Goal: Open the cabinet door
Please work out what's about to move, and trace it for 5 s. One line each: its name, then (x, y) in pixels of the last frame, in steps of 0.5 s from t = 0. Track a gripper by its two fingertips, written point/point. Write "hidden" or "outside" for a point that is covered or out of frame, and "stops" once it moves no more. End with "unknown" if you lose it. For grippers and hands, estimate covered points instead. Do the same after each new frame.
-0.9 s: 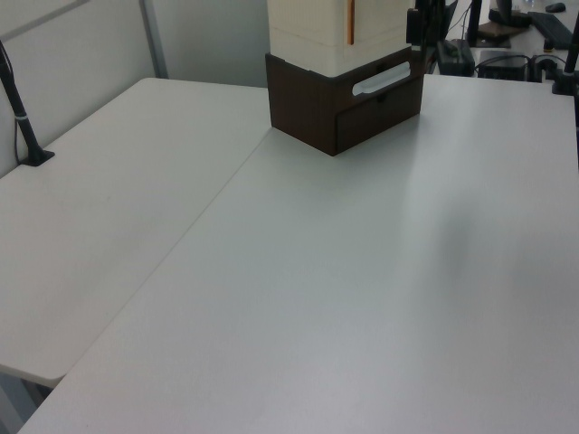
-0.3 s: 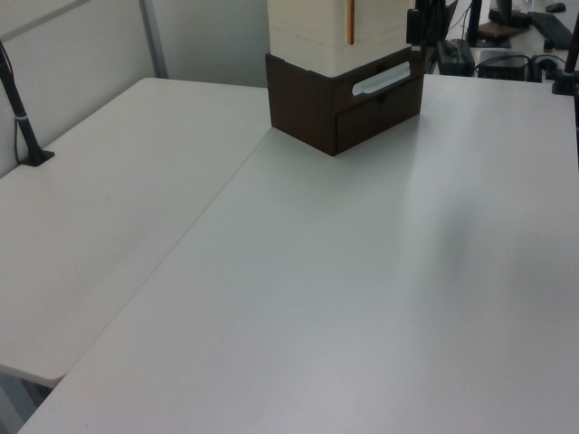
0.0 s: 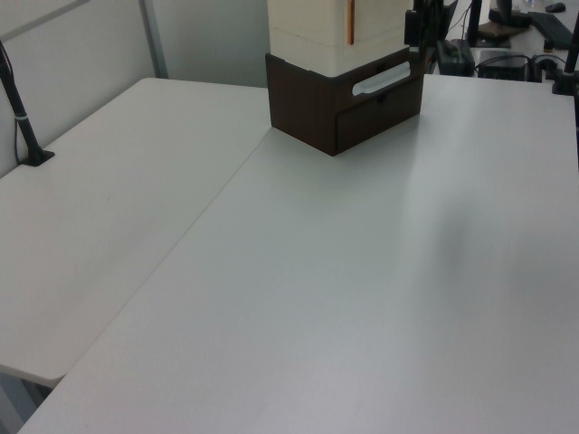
cream cabinet door with orange handle: (382, 17) (382, 17) (382, 17) (382, 17) (382, 17) (382, 17) (382, 17) (390, 19) (398, 22) stops
gripper: (431, 43)/(417, 63) (408, 36)/(390, 54) (391, 12)/(365, 25) (374, 12)/(346, 22) (367, 13)/(338, 21) (356, 16)/(342, 20) (354, 17)/(348, 19) (369, 22)/(363, 24) (401, 28)/(380, 39) outside/(381, 1) outside

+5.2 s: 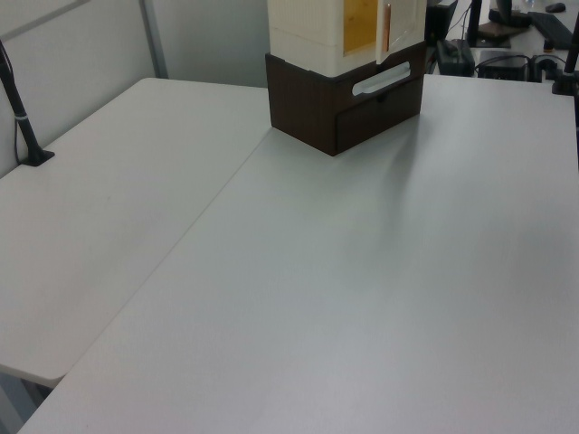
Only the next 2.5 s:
cream cabinet door with orange handle: (400, 22) (410, 23) (438, 21) (459, 18) (469, 15) (472, 14)
gripper: outside outside/(352, 1) outside/(402, 17) (417, 11)/(403, 29) (409, 45)/(395, 62) (424, 58)/(412, 77)

